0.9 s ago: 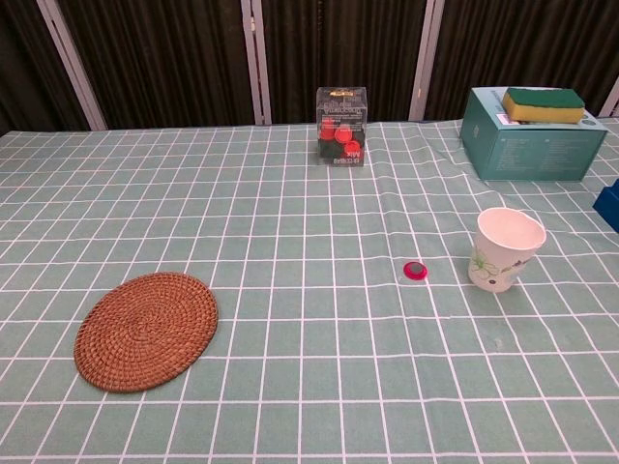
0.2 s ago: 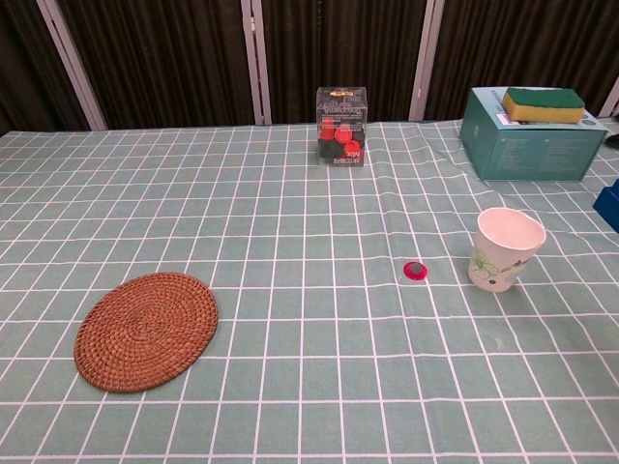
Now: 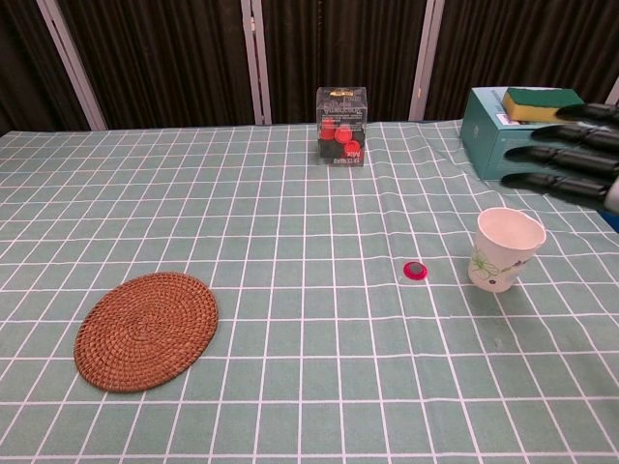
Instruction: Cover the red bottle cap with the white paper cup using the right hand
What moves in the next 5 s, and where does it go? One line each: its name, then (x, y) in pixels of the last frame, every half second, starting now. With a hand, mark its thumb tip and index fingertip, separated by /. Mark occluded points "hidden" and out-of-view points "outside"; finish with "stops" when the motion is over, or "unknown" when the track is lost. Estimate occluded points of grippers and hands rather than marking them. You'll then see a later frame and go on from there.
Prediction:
white paper cup: (504, 249) (504, 249) (504, 248) (517, 247) (514, 238) (517, 227) (528, 252) (540, 266) (548, 280) (549, 279) (548, 275)
right robot hand: (595, 242)/(500, 181) (527, 278)/(426, 256) (539, 284)/(447, 264) (542, 278)/(460, 253) (534, 255)/(459, 225) (528, 244)/(470, 204) (536, 277)/(473, 216) (565, 293)/(470, 217) (565, 306)/(451, 249) (556, 306)/(456, 272) (542, 299)/(468, 270)

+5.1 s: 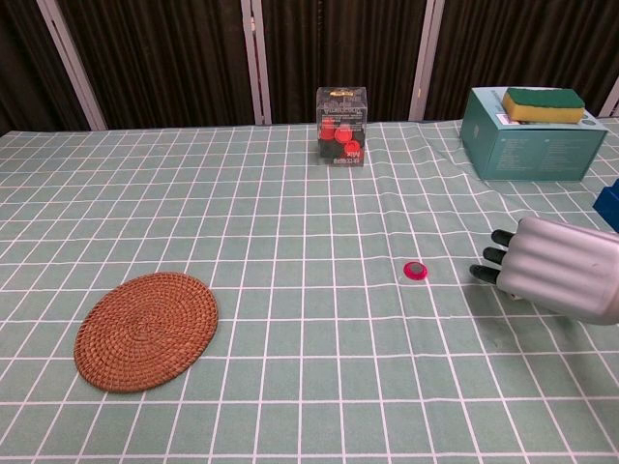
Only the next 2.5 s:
white paper cup: (547, 274) (518, 247) (442, 210) (388, 218) (395, 226) (424, 243)
right robot hand: (540, 298)/(470, 270) (518, 270)/(450, 232) (426, 224)/(390, 165) (370, 229)/(341, 175) (380, 240)/(351, 188) (406, 249)/(370, 194)

